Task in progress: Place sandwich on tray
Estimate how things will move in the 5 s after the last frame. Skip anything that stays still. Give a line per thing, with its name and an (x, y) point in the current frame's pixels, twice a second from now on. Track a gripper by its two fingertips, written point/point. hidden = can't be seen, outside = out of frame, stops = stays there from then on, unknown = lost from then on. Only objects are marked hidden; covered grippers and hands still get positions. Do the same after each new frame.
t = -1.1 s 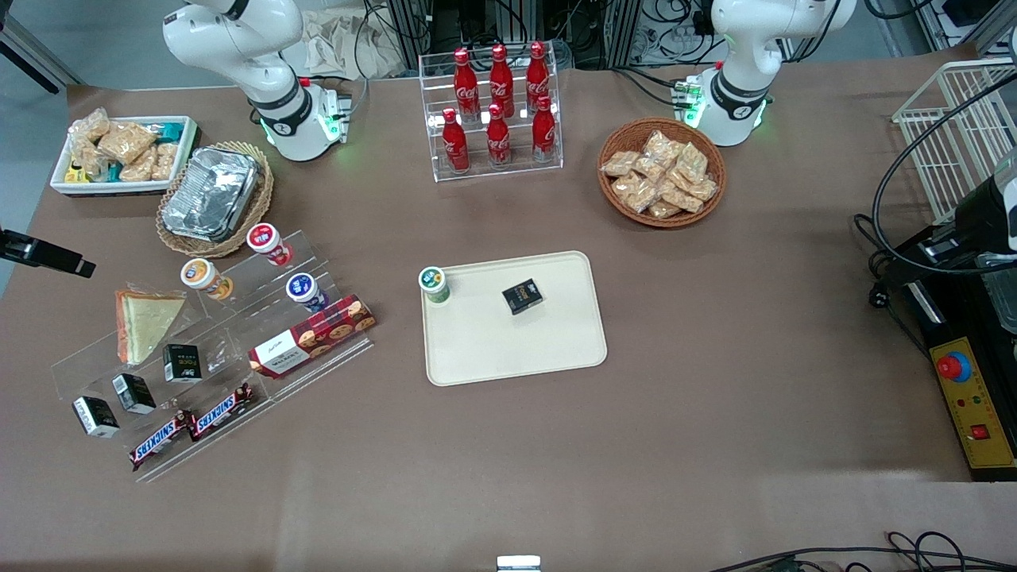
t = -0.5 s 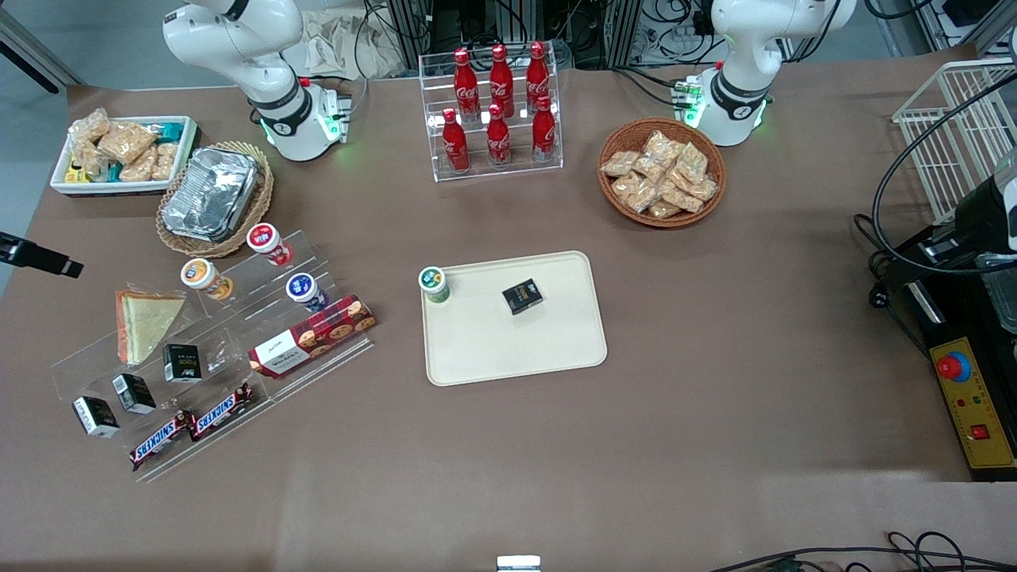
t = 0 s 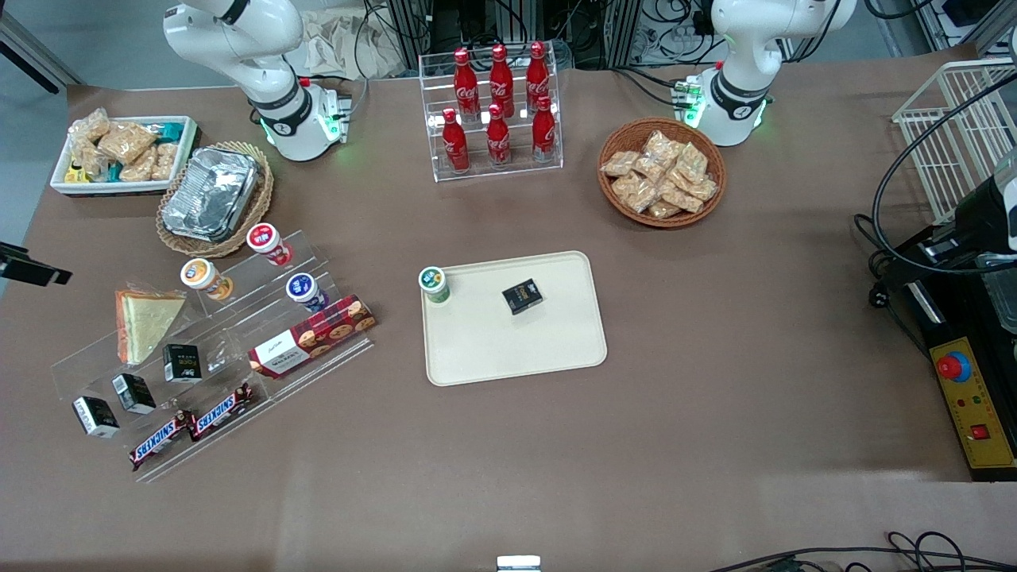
wrapped triangular sandwich: (145, 323) (145, 323) (145, 323) (145, 323) (145, 323) (102, 333) (149, 329) (277, 309) (405, 285) (480, 301) (517, 311)
gripper: (28, 256)/(67, 278) (65, 276)/(103, 295) (99, 292)/(138, 307) (118, 296)/(156, 310) (137, 300)/(157, 308) (100, 310)/(116, 314) (135, 301)/(146, 300) (261, 283)/(273, 278) (383, 258)/(392, 251) (453, 281)/(459, 273) (489, 301)/(493, 293)

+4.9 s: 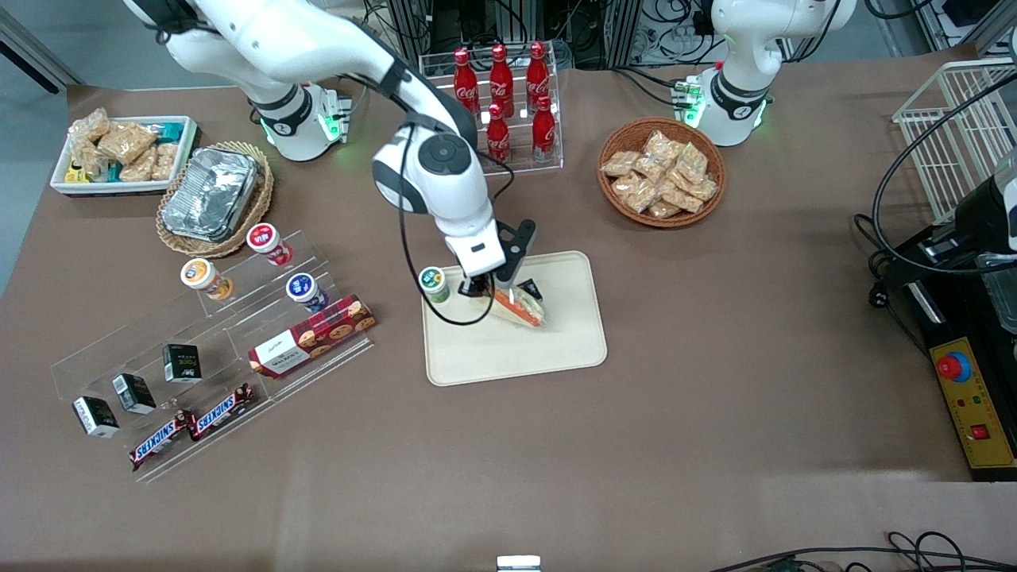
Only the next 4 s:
wrapped triangular sandwich: (516, 307) (519, 329) (518, 338) (518, 340) (515, 347) stops
gripper: (488, 295)/(492, 287) (490, 329)/(492, 321) (490, 343)/(490, 335) (492, 343)/(492, 335) (496, 355)/(496, 326) (491, 351)/(498, 314) (446, 317)/(474, 282) (277, 285)/(330, 260) (176, 234)/(241, 228)

